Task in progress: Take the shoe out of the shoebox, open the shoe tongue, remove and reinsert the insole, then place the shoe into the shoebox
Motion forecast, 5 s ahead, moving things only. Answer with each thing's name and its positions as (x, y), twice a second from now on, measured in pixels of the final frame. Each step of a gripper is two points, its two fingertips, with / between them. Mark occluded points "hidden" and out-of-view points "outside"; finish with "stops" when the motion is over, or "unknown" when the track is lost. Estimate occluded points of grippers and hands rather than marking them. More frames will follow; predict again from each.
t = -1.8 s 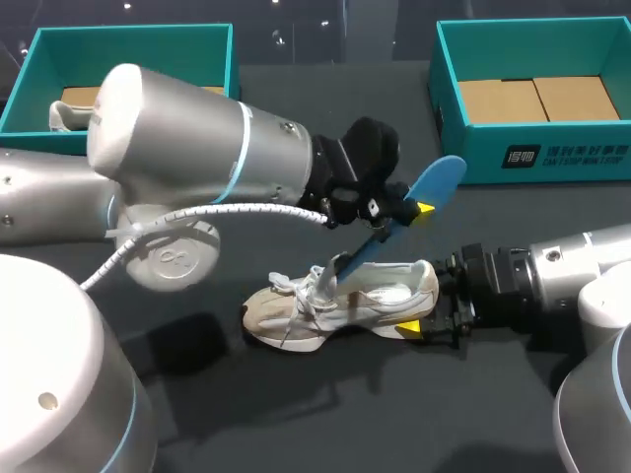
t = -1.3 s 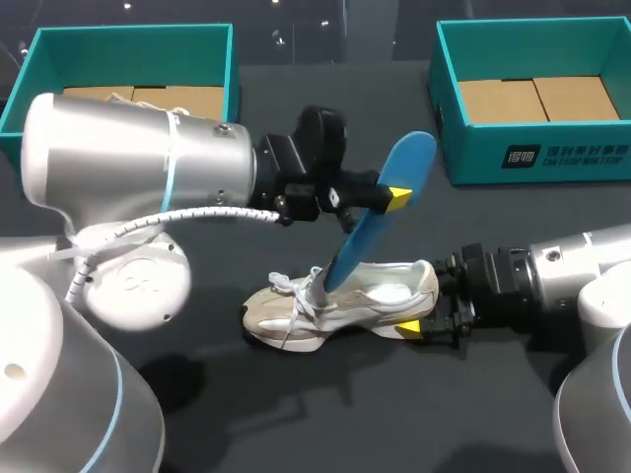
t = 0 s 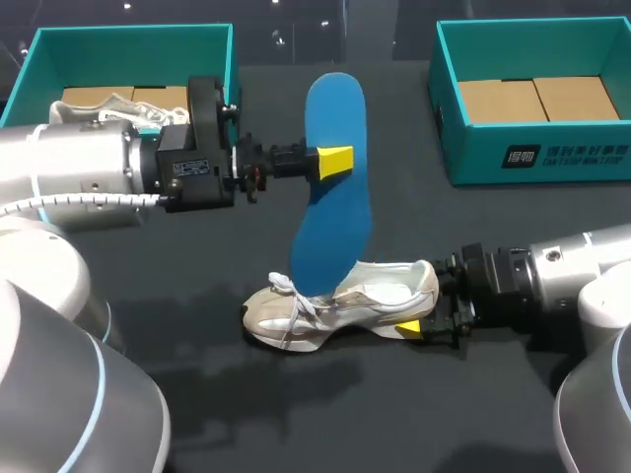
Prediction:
blue and black insole: (333, 190) (291, 204) (277, 214) (270, 223) (263, 233) stops
robot's left gripper: (351, 157)/(351, 158) (308, 176)/(309, 177) (277, 185)/(277, 186) (276, 193)/(276, 193) stops
robot's right gripper: (398, 329)/(395, 288) (398, 329)/(395, 288) (398, 329)/(395, 288) (398, 329)/(395, 288) (405, 329)/(402, 285) (432, 328)/(430, 286) (445, 313)/(450, 279) (441, 307)/(447, 271) (441, 308)/(447, 266) (429, 295)/(437, 250) (405, 275)/(412, 232)

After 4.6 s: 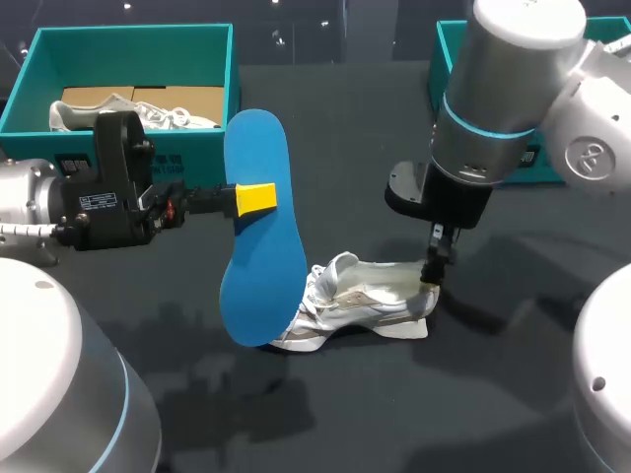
white and beige sneaker: (340, 306) (340, 306) (340, 306) (340, 307) (340, 307) (339, 307) (338, 298) (339, 288) (341, 278) (342, 269) (348, 272)
robot's right gripper: (427, 289)/(434, 244) (399, 275)/(406, 231) (381, 279)/(387, 244) (377, 285)/(382, 256) (380, 288)/(383, 268) (383, 280)/(383, 278) (380, 278)/(381, 276) (382, 273)/(383, 271) (388, 274)/(390, 272) (378, 271)/(380, 270) (381, 287)/(385, 287)

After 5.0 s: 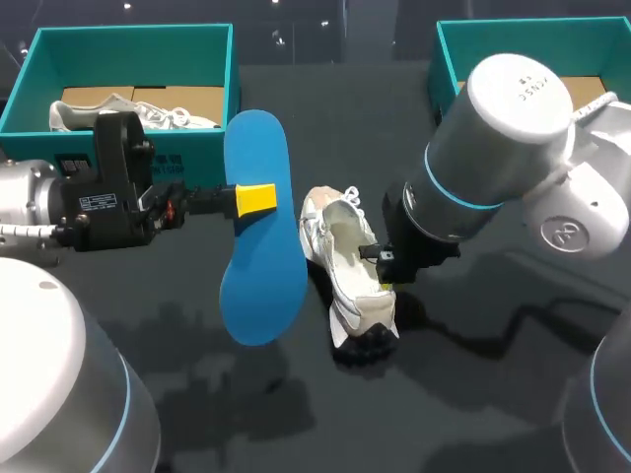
blue and black insole: (263, 233) (263, 233) (263, 233) (263, 233) (263, 233) (263, 233) (263, 233) (262, 216) (273, 193) (284, 187) (295, 182)
robot's left gripper: (274, 194)/(274, 195) (274, 194)/(274, 195) (274, 194)/(274, 195) (274, 194)/(274, 195) (274, 194)/(274, 195) (274, 194)/(274, 195) (274, 194)/(274, 195) (275, 190)/(275, 192) (287, 184)/(288, 187) (301, 181)/(302, 184) (320, 193)/(320, 197)
robot's right gripper: (381, 287)/(385, 287) (385, 301)/(388, 301) (385, 305)/(387, 305) (364, 303)/(398, 307) (359, 281)/(405, 286) (370, 274)/(416, 277) (377, 230)/(416, 246) (385, 223)/(420, 242) (402, 201)/(428, 228) (404, 198)/(428, 226) (402, 175)/(422, 210)

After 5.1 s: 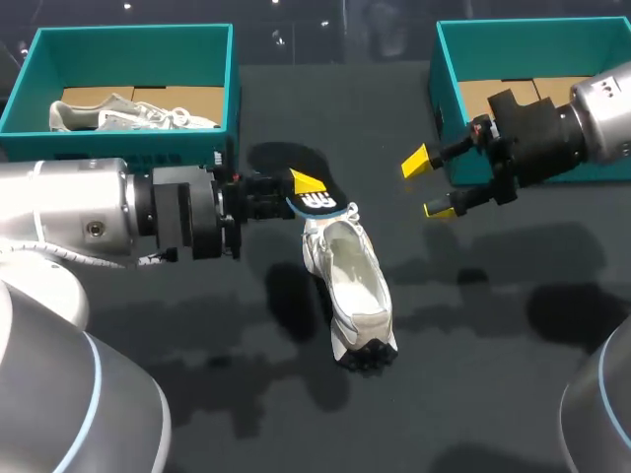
blue and black insole: (298, 180) (300, 184) (322, 183) (345, 193) (354, 194) (357, 197) (359, 198) (358, 194) (361, 200) (362, 204) (356, 217)
robot's left gripper: (323, 192)/(323, 195) (326, 201)/(325, 203) (348, 201)/(347, 204) (367, 215)/(367, 217) (376, 217)/(376, 219) (379, 221)/(378, 223) (381, 222)/(380, 224) (381, 224)/(380, 227) (344, 183)/(332, 218) (319, 170)/(295, 211) (300, 138)/(262, 171)
robot's right gripper: (402, 175)/(422, 210) (399, 166)/(418, 201) (395, 162)/(414, 198) (374, 164)/(389, 200) (362, 173)/(373, 203) (359, 186)/(364, 203) (349, 187)/(353, 201) (349, 196)/(349, 198) (352, 199)/(352, 201) (352, 204)/(353, 206) (347, 215)/(347, 218)

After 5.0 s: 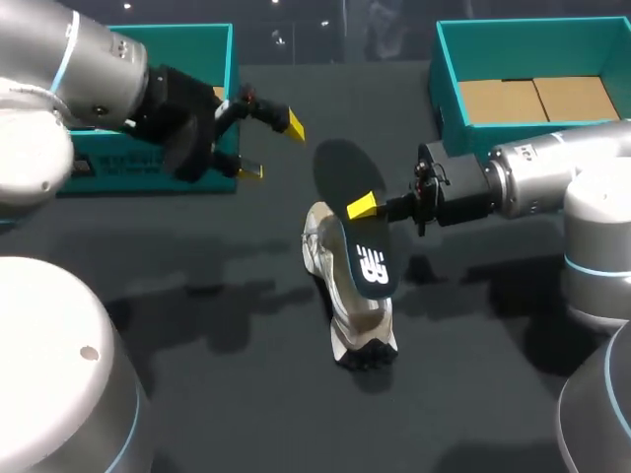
robot's left gripper: (300, 138)/(262, 171) (311, 130)/(264, 158) (332, 104)/(276, 125) (360, 114)/(299, 124) (368, 119)/(304, 122) (337, 115)/(275, 128) (317, 112)/(266, 143) (300, 133)/(256, 167) (289, 140)/(254, 180) (294, 162)/(271, 208) (296, 166)/(281, 214)

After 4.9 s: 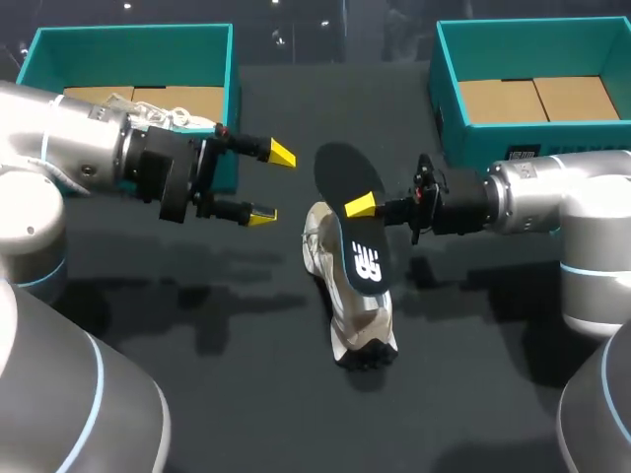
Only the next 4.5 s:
blue and black insole: (355, 217) (341, 213) (336, 214) (333, 215) (334, 214) (334, 214) (320, 221) (309, 231) (300, 240) (296, 246)
robot's left gripper: (292, 167)/(276, 215) (318, 170)/(309, 210) (333, 179)/(328, 201) (342, 182)/(339, 197) (346, 189)/(344, 197) (346, 193)/(346, 195) (334, 197)/(333, 200) (317, 216)/(316, 218) (303, 221)/(303, 224) (318, 243)/(317, 246)
robot's right gripper: (345, 214)/(345, 216) (332, 208)/(332, 210) (327, 209)/(326, 211) (323, 208)/(322, 211) (324, 208)/(324, 210) (325, 207)/(325, 210) (365, 208)/(359, 230) (382, 209)/(375, 232) (402, 226)/(397, 233) (429, 260)/(430, 248)

